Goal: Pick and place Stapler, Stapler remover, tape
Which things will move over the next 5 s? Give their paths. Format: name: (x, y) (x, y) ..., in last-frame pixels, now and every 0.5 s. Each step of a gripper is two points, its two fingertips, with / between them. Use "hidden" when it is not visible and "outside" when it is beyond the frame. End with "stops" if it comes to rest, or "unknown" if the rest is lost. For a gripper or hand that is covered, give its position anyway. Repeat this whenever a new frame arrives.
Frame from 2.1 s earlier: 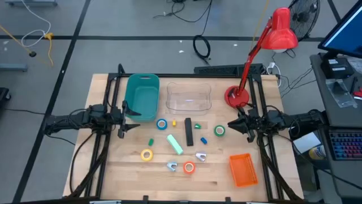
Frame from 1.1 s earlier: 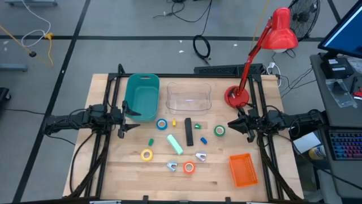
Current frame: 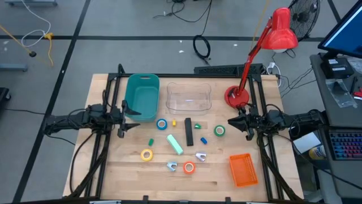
robot's right gripper: (226, 125)/(226, 123) (226, 123)/(226, 122) (226, 121)/(226, 120) (223, 120)/(223, 119) (204, 130)/(204, 128) (193, 133)/(194, 132) (193, 131)/(196, 130) (182, 132)/(187, 130) (179, 127)/(184, 126) (178, 131)/(182, 129) (185, 133)/(189, 131)

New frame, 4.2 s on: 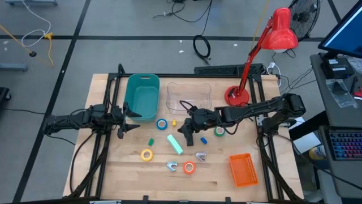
black stapler: (189, 132) (189, 132) (189, 132) (189, 132) (189, 132) (189, 132) (189, 132) (188, 132) (184, 128) (174, 120) (165, 116)
robot's left gripper: (142, 117)/(140, 126) (142, 117)/(140, 126) (142, 117)/(140, 126) (142, 117)/(140, 126) (142, 117)/(140, 126) (142, 116)/(140, 126) (142, 116)/(140, 126) (142, 116)/(140, 126) (142, 117)/(140, 125) (141, 116)/(140, 122) (140, 109)/(138, 114)
robot's right gripper: (178, 131)/(182, 129) (178, 131)/(182, 129) (185, 136)/(190, 134) (183, 135)/(187, 133) (183, 136)/(189, 133) (185, 138)/(193, 134) (184, 142)/(192, 139) (186, 141)/(191, 140) (182, 135)/(187, 134) (167, 129)/(170, 128) (164, 124)/(167, 123)

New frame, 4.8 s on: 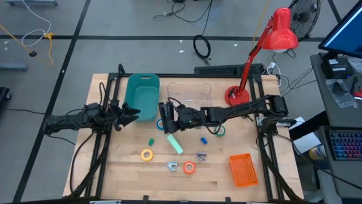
black stapler: (167, 117) (162, 113) (156, 109) (153, 104) (155, 104) (156, 103) stops
robot's left gripper: (140, 111)/(139, 117) (139, 106)/(136, 111) (138, 102)/(135, 106) (146, 101)/(144, 105) (149, 99)/(149, 103) (146, 94)/(148, 98) (148, 94)/(151, 96) (150, 94)/(154, 96) (149, 89)/(154, 93) (149, 89)/(155, 92) (152, 91)/(155, 93)
robot's right gripper: (165, 126)/(168, 126) (162, 116)/(165, 114) (156, 109)/(159, 107) (152, 114)/(155, 112) (154, 113)/(157, 111) (156, 112)/(159, 109) stops

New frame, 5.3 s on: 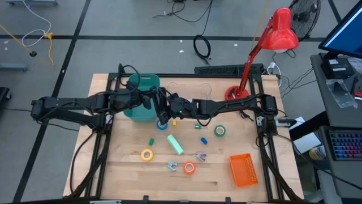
black stapler: (159, 102) (158, 101) (152, 99) (146, 98) (143, 97) (145, 96) (147, 95) (146, 96) (144, 97) stops
robot's left gripper: (154, 92)/(156, 93) (156, 93)/(157, 93) (156, 96)/(157, 97) (143, 88)/(144, 88) (140, 84)/(141, 84) (146, 86)/(147, 86) (145, 87)/(146, 87) (144, 83)/(145, 83) (139, 88)/(141, 88) (139, 84)/(140, 84) (141, 85)/(142, 85)

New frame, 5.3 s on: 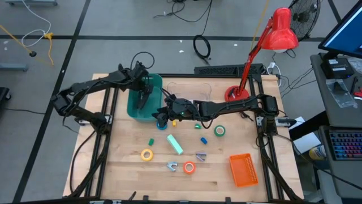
robot's left gripper: (141, 87)/(143, 87) (143, 90)/(145, 90) (144, 92)/(147, 92) (146, 89)/(151, 90) (128, 85)/(133, 88) (124, 96)/(127, 100) (123, 100)/(126, 105) stops
robot's right gripper: (152, 114)/(157, 110) (152, 114)/(157, 110) (152, 114)/(157, 110) (152, 114)/(157, 110) (159, 127)/(163, 121) (159, 127)/(163, 122) (170, 139)/(173, 131) (174, 148)/(180, 138) (173, 149)/(179, 140) (174, 153)/(180, 143) (173, 152)/(179, 143)

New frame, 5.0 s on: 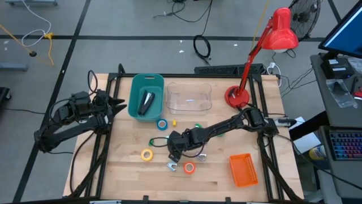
mint green stapler: (174, 145) (173, 144) (173, 142) (170, 139) (163, 133) (150, 123) (144, 112) (143, 108) stops
robot's left gripper: (125, 100)/(127, 105) (125, 101)/(127, 106) (125, 101)/(127, 106) (125, 101)/(127, 106) (126, 104)/(127, 109) (127, 107)/(127, 111) (128, 104)/(127, 108) (140, 104)/(138, 107) (143, 105)/(141, 109) (148, 108)/(146, 111) (147, 108)/(146, 111)
robot's right gripper: (173, 152)/(179, 143) (175, 149)/(181, 140) (177, 149)/(182, 141) (175, 147)/(178, 144) (166, 141)/(169, 138) (151, 130)/(153, 128) (144, 118)/(145, 116) (143, 114)/(145, 113) stops

